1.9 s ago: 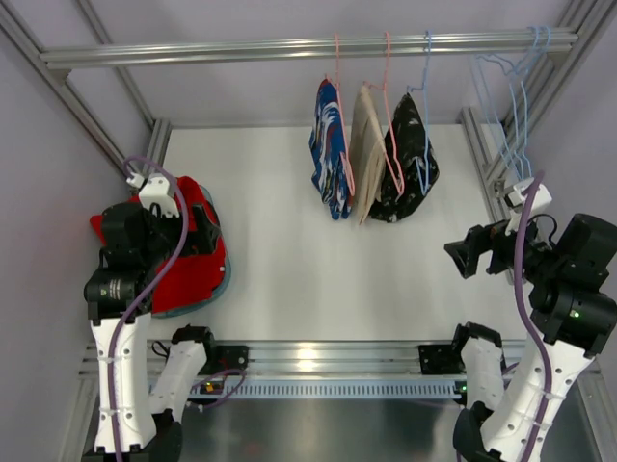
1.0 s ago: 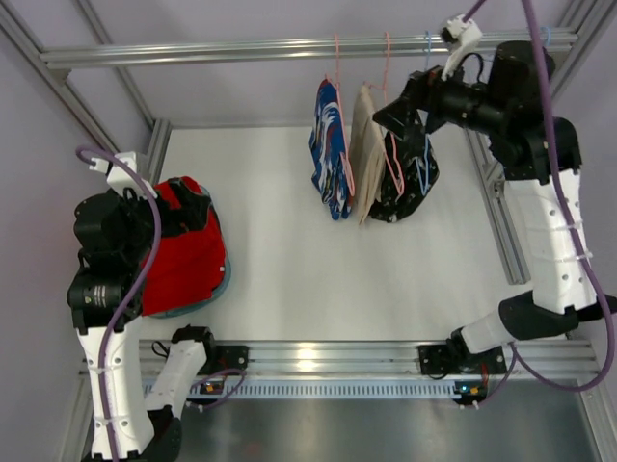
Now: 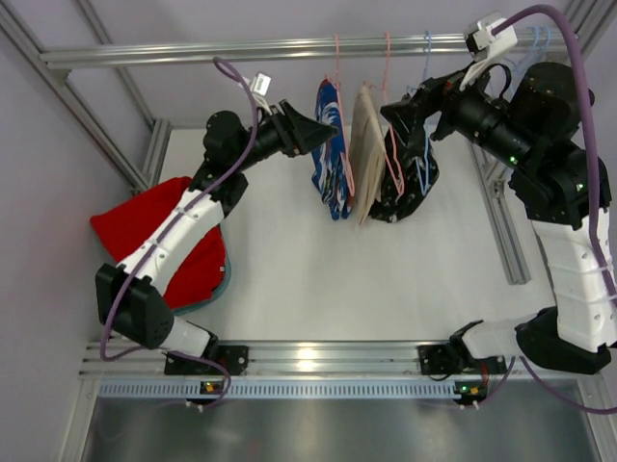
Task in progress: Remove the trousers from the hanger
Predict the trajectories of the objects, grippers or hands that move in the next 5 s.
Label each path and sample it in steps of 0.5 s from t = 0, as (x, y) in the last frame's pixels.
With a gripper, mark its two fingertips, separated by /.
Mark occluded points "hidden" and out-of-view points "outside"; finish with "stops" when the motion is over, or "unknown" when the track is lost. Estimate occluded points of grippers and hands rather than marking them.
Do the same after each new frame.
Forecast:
blue patterned trousers: (330, 152) (332, 154) (330, 135) (321, 136) (311, 153) (303, 179) (300, 219) (316, 218) (319, 207) (322, 203) (312, 200)
pink wire hanger: (340, 120) (343, 120) (340, 114) (323, 126) (312, 143) (307, 161) (309, 180) (320, 172) (324, 162) stops
robot's left gripper: (324, 129)/(337, 130) (361, 124)/(364, 123) (361, 120)/(361, 120) (342, 137)/(342, 137) (325, 163)/(325, 163) (325, 169)/(325, 169) (285, 176)/(300, 199) (276, 231)/(290, 261) (299, 229)/(312, 257) (298, 216)/(315, 244) (300, 214)/(317, 239)
robot's right gripper: (382, 108)/(420, 88) (385, 109)/(423, 90) (381, 113)/(418, 95) (360, 118)/(387, 100) (303, 136)/(322, 125) (284, 139)/(289, 137) (291, 161)/(292, 161) (306, 148)/(306, 148) (306, 141)/(307, 141) (306, 135)/(306, 135) (306, 136)/(306, 136)

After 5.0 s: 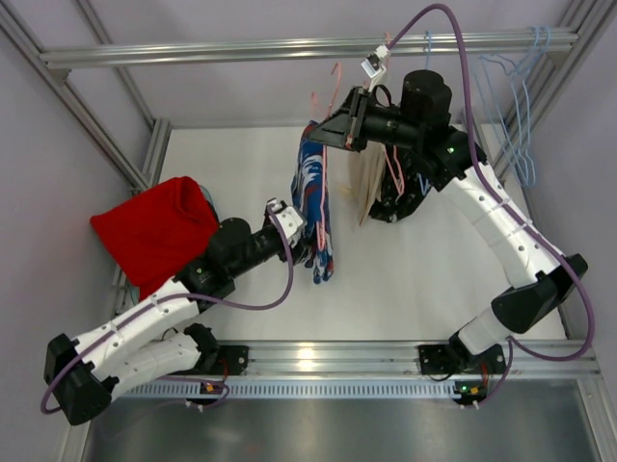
blue patterned trousers: (311, 200) (310, 197) (313, 199) (314, 200) (311, 200) (310, 210) (316, 206) (318, 201) (305, 183) (256, 137) (138, 189)
pink wire hanger: (323, 157) (323, 156) (323, 158) (324, 160) (325, 166) (330, 167) (333, 163) (335, 164) (335, 173) (332, 190) (329, 202)
robot's left gripper: (301, 213)/(317, 237) (303, 213)/(308, 219) (301, 212)/(310, 224) (306, 205)/(317, 219) (304, 203)/(306, 205) (301, 213)/(303, 215) (308, 213)/(312, 219) (315, 206)/(315, 207) (298, 143)/(299, 144) (222, 66)/(223, 67) (84, 153)/(86, 153)
robot's right gripper: (306, 135)/(306, 136) (305, 134)/(306, 134) (307, 138)/(307, 138) (306, 140)/(306, 140) (308, 147)/(308, 148) (317, 141)/(317, 141) (317, 140)/(317, 140) (319, 139)/(319, 140) (320, 149)/(320, 150) (313, 174)/(313, 174) (322, 190)/(322, 190)

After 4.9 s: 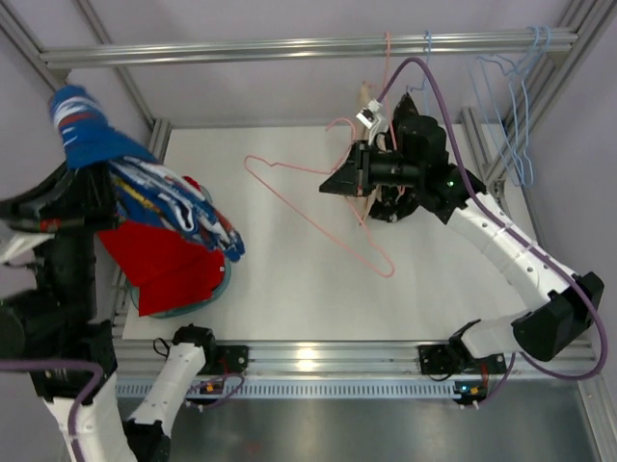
blue patterned trousers: (140, 178) (136, 241) (169, 215) (179, 210) stops
pink wire hanger: (326, 200) (356, 213) (412, 209) (489, 214) (495, 168) (495, 125) (489, 107) (480, 107) stops
robot's left gripper: (97, 133)/(99, 134) (105, 194)/(107, 194) (165, 182)/(166, 182) (151, 189)/(188, 186) (154, 179)/(196, 183) (159, 183)/(203, 192) (166, 191)/(208, 201) (167, 193)/(209, 203) (200, 159)/(228, 166) (326, 116)/(343, 125) (388, 136)/(403, 136)
robot's right gripper: (319, 189)/(319, 189) (347, 208)/(347, 208) (406, 211)/(406, 211) (491, 207)/(491, 207) (492, 156)/(492, 156) (491, 100)/(491, 100) (483, 75)/(483, 75) (474, 87)/(485, 87) (475, 105)/(519, 101) (471, 139)/(515, 133) (464, 151)/(506, 146)

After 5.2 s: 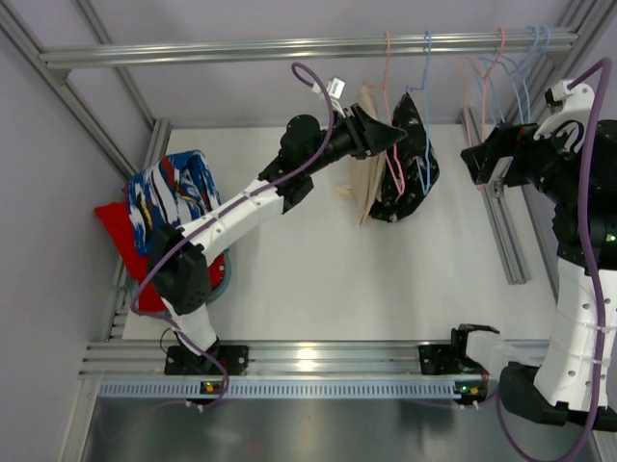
beige trousers: (365, 157) (370, 121) (375, 123) (345, 166) (356, 173) (349, 171) (350, 180) (356, 182) (357, 180) (353, 184) (347, 193)
pink wire hanger: (387, 120) (390, 98) (383, 106) (357, 151) (354, 159) (350, 153) (354, 146) (357, 136) (357, 133) (356, 134) (350, 142)
robot's left gripper: (396, 133)/(405, 133) (401, 121)/(401, 121) (392, 129)/(392, 129) (364, 176)/(364, 176) (363, 178)/(363, 178) (345, 182)/(353, 191) (295, 221)/(313, 253) (311, 222)/(330, 255) (321, 218)/(340, 249) (314, 206)/(335, 234) (320, 188)/(341, 210)
robot's right gripper: (464, 151)/(506, 146) (459, 153)/(499, 149) (443, 148)/(476, 141) (394, 136)/(413, 129) (338, 149)/(348, 145) (333, 150)/(333, 150) (337, 131)/(337, 131) (340, 116)/(340, 116) (340, 113)/(340, 113) (338, 116)/(338, 116) (332, 127)/(332, 127)

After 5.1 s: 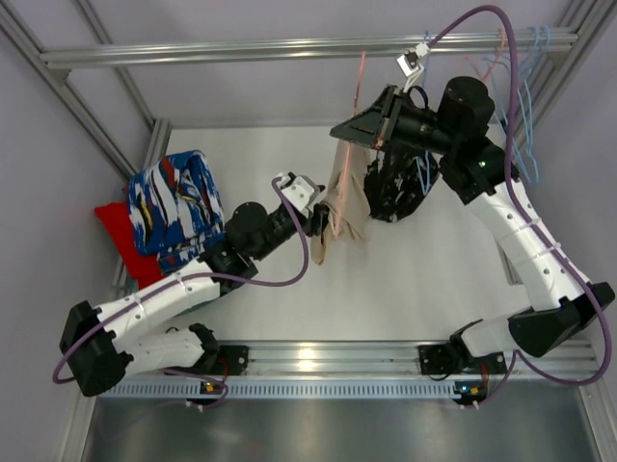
beige trousers: (345, 195) (348, 198) (346, 197) (332, 183) (319, 169) (280, 151) (230, 186) (180, 222) (152, 246) (156, 245) (160, 244)
pink wire hanger: (349, 144) (351, 143) (352, 146) (350, 158) (347, 170) (350, 177) (355, 181) (359, 186) (381, 187) (453, 186) (486, 189)
robot's left gripper: (325, 187)/(340, 202) (323, 200)/(331, 210) (322, 209)/(333, 225) (331, 197)/(341, 209) (327, 156)/(327, 156) (211, 40)/(212, 41) (90, 80)/(91, 80) (63, 164)/(64, 164) (135, 200)/(135, 200) (166, 203)/(201, 201) (171, 177)/(209, 187)
robot's right gripper: (331, 131)/(331, 131) (335, 124)/(335, 124) (334, 126)/(334, 126) (330, 131)/(330, 131) (329, 148)/(329, 148) (331, 178)/(331, 178) (330, 192)/(330, 192) (336, 190)/(336, 190) (355, 196)/(355, 196) (410, 198)/(410, 198) (467, 207)/(467, 207)

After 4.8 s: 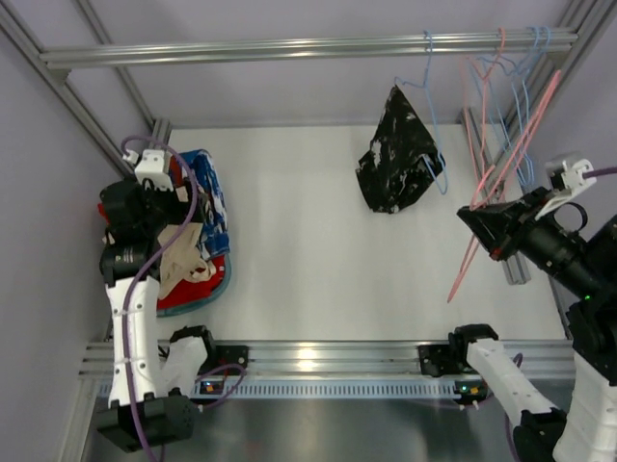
pink wire hanger: (501, 186) (457, 196) (433, 191) (396, 228) (375, 254) (368, 251) (363, 238) (368, 220) (426, 183) (505, 165) (510, 169)
robot's left gripper: (168, 193)/(205, 197) (190, 177)/(223, 191) (237, 164)/(260, 189) (339, 161)/(343, 210) (362, 217)/(360, 233) (347, 221)/(347, 221) (330, 206)/(330, 206) (330, 204)/(330, 207) (265, 114)/(294, 151) (250, 113)/(281, 145) (247, 129)/(279, 158)
robot's right gripper: (459, 206)/(459, 206) (430, 212)/(430, 212) (415, 194)/(415, 194) (380, 243)/(380, 243) (362, 263)/(362, 263) (372, 257)/(378, 240) (400, 276)/(410, 257) (402, 263)/(402, 263) (447, 247)/(447, 247) (533, 249)/(533, 249) (506, 217)/(506, 217)

